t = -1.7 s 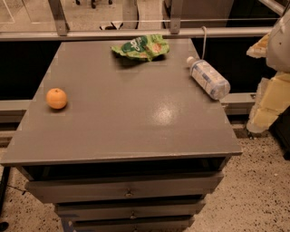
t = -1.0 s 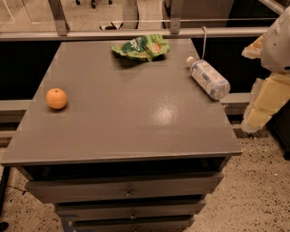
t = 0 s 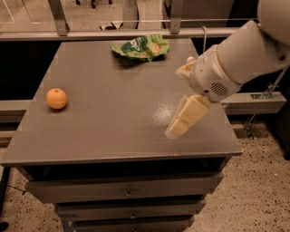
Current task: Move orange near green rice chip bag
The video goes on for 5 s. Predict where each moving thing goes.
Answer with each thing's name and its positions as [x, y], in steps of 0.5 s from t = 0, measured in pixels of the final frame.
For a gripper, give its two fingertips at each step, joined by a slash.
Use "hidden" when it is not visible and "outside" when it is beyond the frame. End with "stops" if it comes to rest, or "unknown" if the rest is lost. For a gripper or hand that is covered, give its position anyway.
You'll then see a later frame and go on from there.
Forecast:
orange: [57, 98] [57, 98] [57, 98] [57, 98] [57, 98] [57, 98] [57, 98] [57, 98] [56, 98] [63, 94] [69, 89]
robot gripper: [170, 135]/[177, 72] [146, 132]/[156, 70] [125, 126]/[138, 65] [104, 118]/[121, 60] [86, 115]/[104, 62] [71, 116]/[90, 65] [61, 116]/[81, 69] [55, 115]/[73, 75] [53, 107]/[64, 86] [59, 102]/[69, 83] [66, 96]/[74, 81]

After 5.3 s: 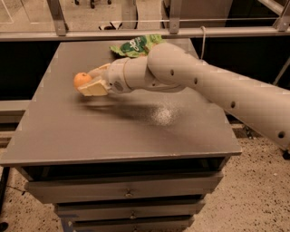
orange: [83, 82] [109, 73] [112, 72] [134, 57] [149, 51] [157, 53] [157, 58] [155, 58] [154, 57] [155, 56] [157, 57]
robot gripper: [79, 89]/[88, 74] [105, 80]/[114, 65] [108, 79]/[117, 65] [129, 64]/[139, 50] [145, 59]/[154, 45] [154, 59]/[162, 46] [152, 64]/[162, 51] [151, 64]/[160, 51] [150, 63]/[159, 50] [147, 66]/[161, 47] [142, 74]/[164, 42]

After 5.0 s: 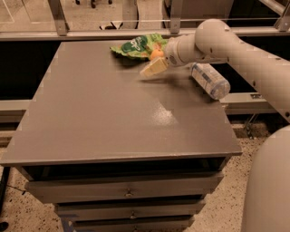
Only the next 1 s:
robot gripper: [142, 74]/[164, 42] [147, 69]/[176, 32] [157, 61]/[189, 20]

